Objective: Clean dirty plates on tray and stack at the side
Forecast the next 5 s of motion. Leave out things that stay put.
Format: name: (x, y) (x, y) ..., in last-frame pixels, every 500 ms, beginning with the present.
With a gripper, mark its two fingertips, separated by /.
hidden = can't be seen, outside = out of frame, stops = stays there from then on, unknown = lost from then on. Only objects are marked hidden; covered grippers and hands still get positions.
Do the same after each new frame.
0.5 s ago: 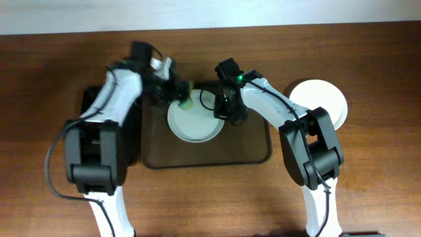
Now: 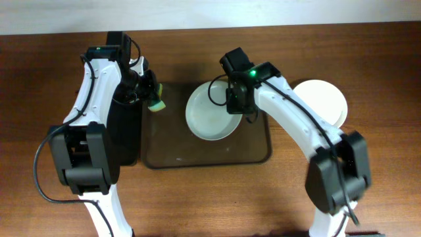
white plate: (214, 111) (237, 103) (259, 96) (293, 99) (318, 105) stops
green and yellow sponge: (157, 98) (160, 95) (164, 91) (165, 90) (144, 98) (109, 118) (103, 129) stops
robot's left gripper: (158, 98)/(158, 98) (166, 93)/(166, 93) (167, 88)/(167, 88) (167, 88)/(167, 88) (163, 91)/(163, 91) (116, 120)/(116, 120) (99, 123)/(128, 111) stops
robot's right gripper: (240, 108)/(240, 108) (251, 100)/(251, 100) (273, 104)/(273, 104) (355, 97)/(356, 97) (326, 106)/(348, 120) (289, 89)/(311, 98) (296, 91)/(319, 97) (319, 113)/(360, 116) (306, 126)/(345, 122) (285, 146)/(319, 138) (284, 148)/(317, 140)

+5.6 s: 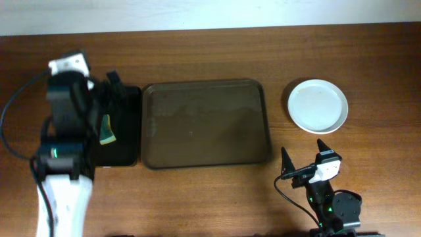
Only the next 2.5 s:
robot's left gripper: (74, 85)/(113, 73) (96, 141)/(131, 135) (106, 150)/(142, 151) stops

